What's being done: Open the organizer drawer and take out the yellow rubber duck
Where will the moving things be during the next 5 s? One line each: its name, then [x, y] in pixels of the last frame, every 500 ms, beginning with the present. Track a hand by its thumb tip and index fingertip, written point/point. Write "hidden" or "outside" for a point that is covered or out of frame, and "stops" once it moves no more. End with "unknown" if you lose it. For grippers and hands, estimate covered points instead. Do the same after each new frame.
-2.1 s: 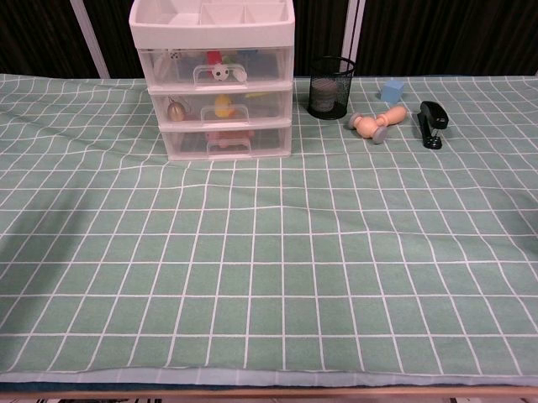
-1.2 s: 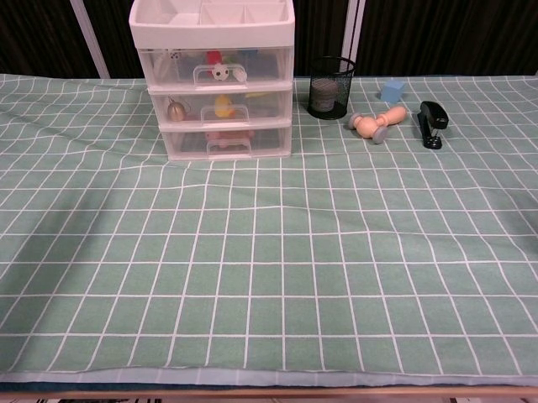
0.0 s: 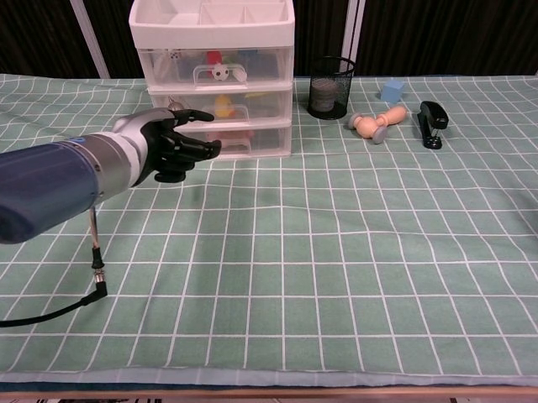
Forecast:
yellow rubber duck: [224, 107] [224, 106] [226, 105] [229, 105] [232, 107] [233, 110] [235, 114] stops
clear plastic drawer: [223, 96] [223, 95] [225, 95] [228, 94] [230, 96] [231, 98] [233, 102] stops
five-fingered robot hand: [219, 144]/[212, 118] [244, 142]/[233, 120] [258, 140]/[245, 120] [261, 137]/[252, 120] [261, 138]/[255, 122] [261, 140]/[258, 126] [256, 142]/[262, 131] [246, 128]/[255, 113] [228, 109]/[240, 92] [206, 114]/[219, 96] [191, 120]/[204, 101]

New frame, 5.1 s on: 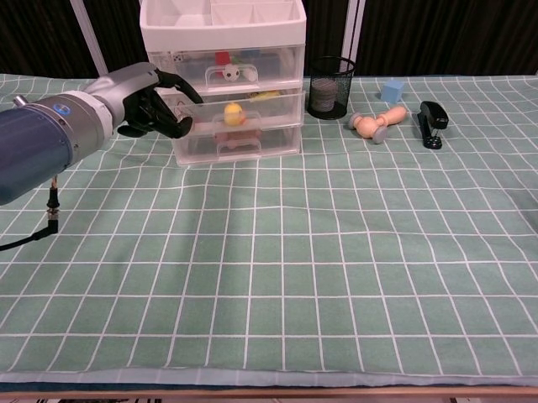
yellow rubber duck: [235, 114] [233, 118] [230, 130] [224, 142] [220, 149] [224, 154] stops
clear plastic drawer: [233, 102] [232, 107] [229, 119] [224, 131] [221, 138] [223, 142] stops
five-fingered robot hand: [188, 121]/[201, 102] [180, 131]/[192, 118] [167, 133]/[180, 130] [155, 140]/[167, 138] [146, 141]/[158, 141] [153, 146]/[165, 141] [174, 135]/[184, 110] [188, 132]/[216, 103] [199, 143]/[229, 120] [206, 153]/[236, 135] [212, 157]/[238, 144]

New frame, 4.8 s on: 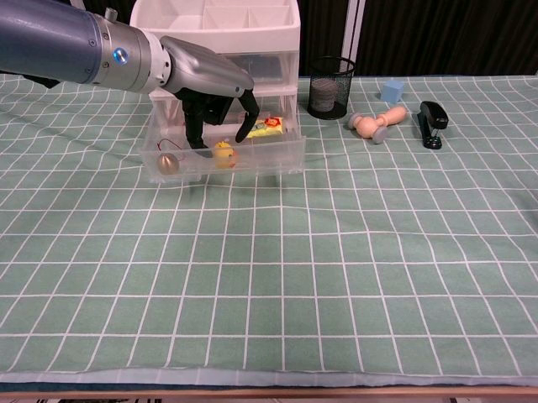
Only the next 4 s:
yellow rubber duck: [224, 155] [227, 158] [232, 139] [245, 111] [240, 149] [205, 242] [171, 296] [177, 289] [177, 289]
five-fingered robot hand: [210, 155]/[238, 140] [214, 159]/[237, 149] [220, 141]/[242, 130] [231, 114]/[255, 100] [223, 153]/[252, 137] [187, 245]/[219, 231] [155, 297]/[186, 286] [146, 292]/[207, 258] [122, 220]/[193, 144]

